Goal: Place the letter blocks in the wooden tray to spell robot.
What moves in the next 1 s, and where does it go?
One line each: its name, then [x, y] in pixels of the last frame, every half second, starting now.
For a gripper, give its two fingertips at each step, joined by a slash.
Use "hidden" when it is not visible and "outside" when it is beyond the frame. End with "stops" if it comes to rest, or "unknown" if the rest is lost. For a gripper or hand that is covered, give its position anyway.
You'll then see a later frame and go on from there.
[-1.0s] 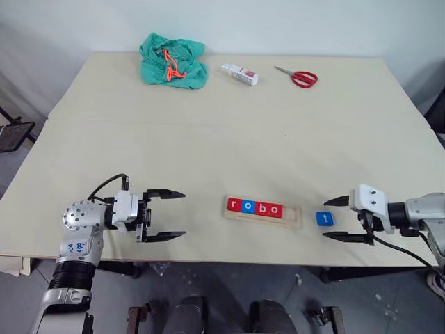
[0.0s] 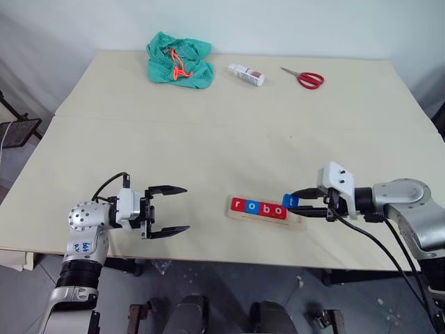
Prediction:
blue letter t block: [291, 201] [293, 210] [294, 213]
right gripper: [291, 195]/[287, 209] [292, 202]/[289, 219] [292, 205]/[290, 223]

